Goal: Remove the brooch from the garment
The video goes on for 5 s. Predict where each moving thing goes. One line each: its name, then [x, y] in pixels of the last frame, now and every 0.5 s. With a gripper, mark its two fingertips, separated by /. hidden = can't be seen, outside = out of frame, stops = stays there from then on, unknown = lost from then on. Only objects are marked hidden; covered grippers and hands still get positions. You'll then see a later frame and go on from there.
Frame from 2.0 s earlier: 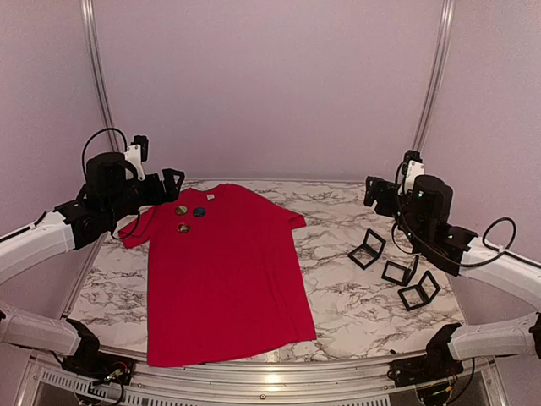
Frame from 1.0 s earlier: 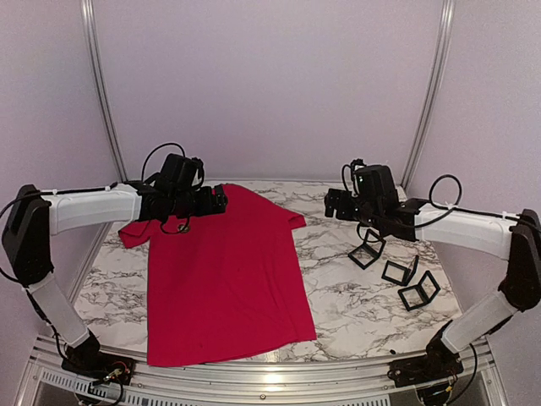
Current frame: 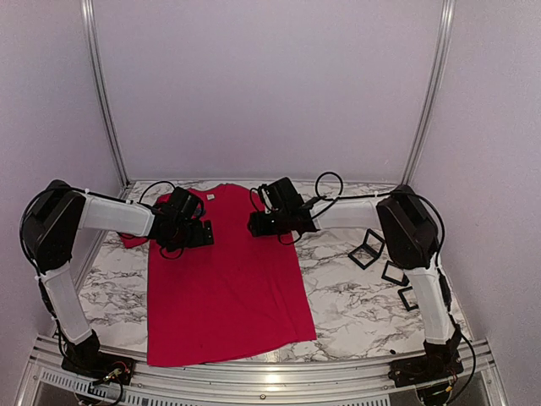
red T-shirt: [221, 275] [222, 277] [227, 284] [232, 289] [232, 289] [232, 289] [232, 289] [232, 290] [233, 291] stops
round orange-brown brooch: hidden hidden hidden hidden [197, 244] [197, 244] [197, 244] [200, 245] [208, 247] stops
round blue brooch: hidden hidden hidden [214, 226] [214, 226] [214, 226] [214, 227] [217, 228] [226, 230] [230, 228] hidden
robot's left gripper: [182, 242]/[211, 237] [184, 255]/[213, 252] [190, 270]/[221, 267] [186, 252]/[217, 248] [177, 234]/[206, 226] [178, 238]/[206, 230] [177, 240]/[205, 232] [178, 239]/[205, 230] [185, 244]/[212, 235] [197, 244]/[216, 236] [196, 245]/[213, 238]
robot's right gripper: [249, 227]/[267, 226] [256, 243]/[273, 241] [275, 260]/[293, 256] [270, 244]/[291, 240] [240, 229]/[259, 225] [221, 232]/[241, 226] [221, 240]/[238, 232] [226, 240]/[227, 240] [235, 239]/[235, 239] [230, 234]/[230, 234] [217, 229]/[217, 229]

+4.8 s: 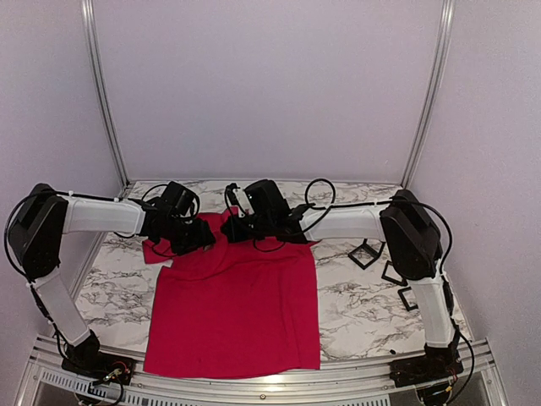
round orange-brown brooch: [207, 246] hidden hidden hidden hidden hidden [200, 249] [204, 242] [211, 236] [216, 232] [217, 229]
robot's left gripper: [196, 247]/[214, 240] [192, 246]/[208, 240] [191, 246]/[201, 242] [192, 247]/[203, 244] [196, 250]/[206, 247] [196, 249]/[203, 247] [198, 248]/[198, 248] [202, 240]/[202, 240] [211, 238]/[212, 238] [216, 232]/[217, 232] [217, 232]/[217, 232]
robot's right gripper: [221, 230]/[221, 230] [215, 229]/[215, 229] [215, 234]/[215, 234] [213, 237]/[213, 237] [213, 236]/[213, 236] [213, 236]/[213, 236] [213, 236]/[213, 236] [218, 237]/[218, 237] [229, 239]/[233, 238] [229, 229]/[245, 230] [226, 224]/[237, 229]

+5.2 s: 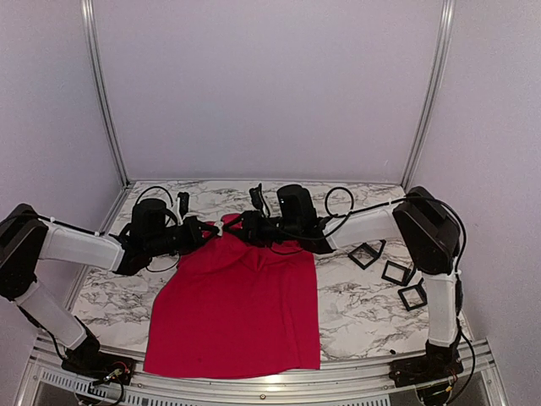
robot's right gripper: [226, 228]/[235, 234] [225, 224]/[232, 231] [226, 221]/[231, 228] [227, 223]/[230, 228] [226, 224]/[229, 228] [225, 223]/[227, 226] [224, 225]/[227, 229] [224, 228]/[227, 232] [224, 232]/[231, 238] [223, 236]/[231, 239] [226, 240]/[226, 240]

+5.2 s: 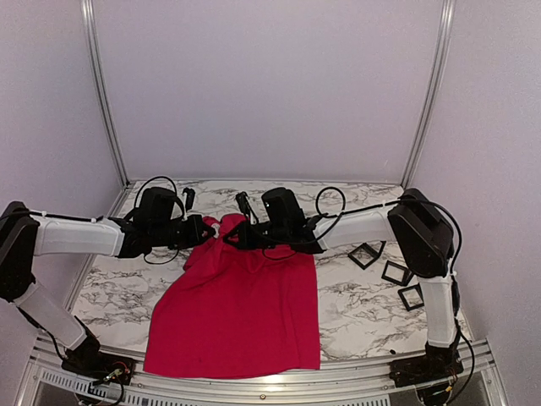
round orange-brown brooch: [215, 230] [211, 234] [208, 238] [202, 235] [202, 230] [212, 217] [223, 203] [228, 201] [234, 199] stops
robot's left gripper: [213, 232]/[213, 232] [212, 238]/[212, 238] [209, 242]/[209, 242] [198, 237]/[198, 237] [198, 230]/[198, 230] [209, 218]/[209, 218] [222, 200]/[222, 199] [229, 201]/[229, 201] stops
robot's right gripper: [224, 240]/[224, 240] [221, 239]/[221, 239] [220, 239]/[220, 239] [219, 239]/[221, 239] [211, 238]/[225, 237] [215, 219]/[235, 217] [237, 208]/[247, 210] [239, 199]/[243, 201] [238, 198]/[241, 200] [236, 202]/[237, 203] [235, 202]/[236, 203]

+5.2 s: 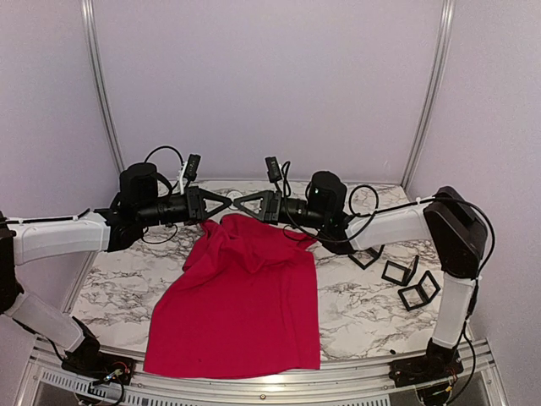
round orange-brown brooch: [234, 200] [235, 200] [233, 200] [232, 200] [231, 200] [230, 200] [229, 200] [229, 200] [229, 187] [241, 178] [251, 187]
robot's left gripper: [231, 203]/[231, 203] [231, 204]/[231, 204] [230, 204]/[230, 204] [228, 204]/[228, 204] [228, 204]/[228, 204] [226, 203]/[226, 203] [225, 204]/[225, 204] [225, 202]/[225, 202] [223, 189]/[223, 189] [237, 183]/[237, 183] [249, 192]/[249, 192]
robot's right gripper: [234, 204]/[235, 204] [234, 204]/[235, 205] [233, 204]/[233, 205] [232, 204]/[232, 205] [232, 203]/[232, 204] [231, 202]/[231, 203] [231, 203]/[232, 203] [233, 199]/[235, 201] [246, 178]/[253, 181] [265, 170]/[275, 180] [283, 179]/[293, 192]

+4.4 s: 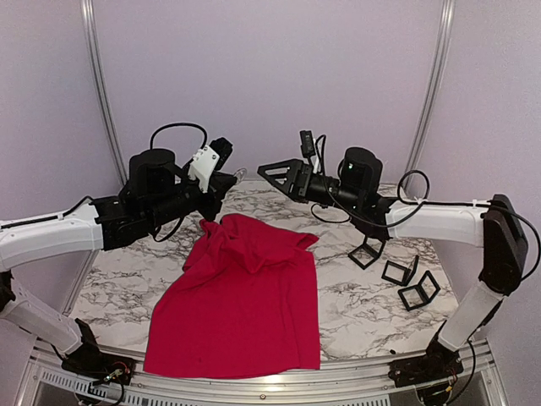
round orange-brown brooch: [239, 176] [250, 186] [257, 190] [260, 193] [262, 196] [264, 198] [263, 199] [262, 199] [266, 200] [286, 205] [325, 221]
robot's left gripper: [235, 180]/[235, 180] [248, 192]/[248, 192] [255, 197]/[255, 197] [258, 205]/[258, 205] [260, 203]/[260, 204] [262, 205]/[262, 205] [262, 206]/[262, 206] [259, 204]/[262, 209] [246, 188]/[263, 218] [225, 185]/[255, 214] [206, 187]/[242, 204]
robot's right gripper: [260, 170]/[269, 179] [282, 177]/[293, 190] [277, 195]/[284, 206] [279, 191]/[284, 200] [279, 192]/[282, 199] [274, 194]/[277, 200] [268, 195]/[270, 199] [268, 198]/[268, 198] [270, 193]/[270, 193] [294, 202]/[294, 202] [334, 220]/[334, 220]

